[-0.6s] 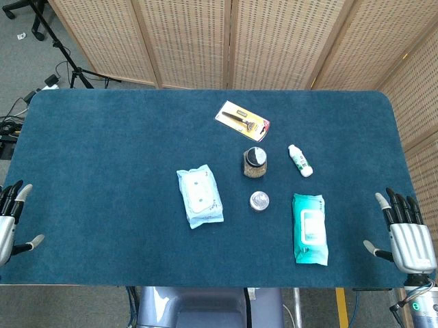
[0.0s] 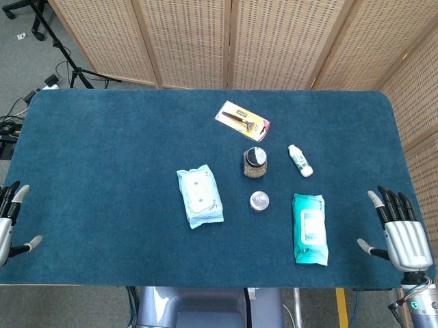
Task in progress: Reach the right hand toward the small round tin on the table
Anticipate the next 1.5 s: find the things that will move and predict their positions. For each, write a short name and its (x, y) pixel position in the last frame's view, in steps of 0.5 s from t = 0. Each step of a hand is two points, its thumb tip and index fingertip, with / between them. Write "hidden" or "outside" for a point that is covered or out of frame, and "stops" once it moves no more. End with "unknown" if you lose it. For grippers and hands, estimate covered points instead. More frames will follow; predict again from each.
right robot hand: (359, 240)/(369, 192) (320, 217)/(307, 188) (282, 220)/(261, 195) (260, 220)/(243, 197)

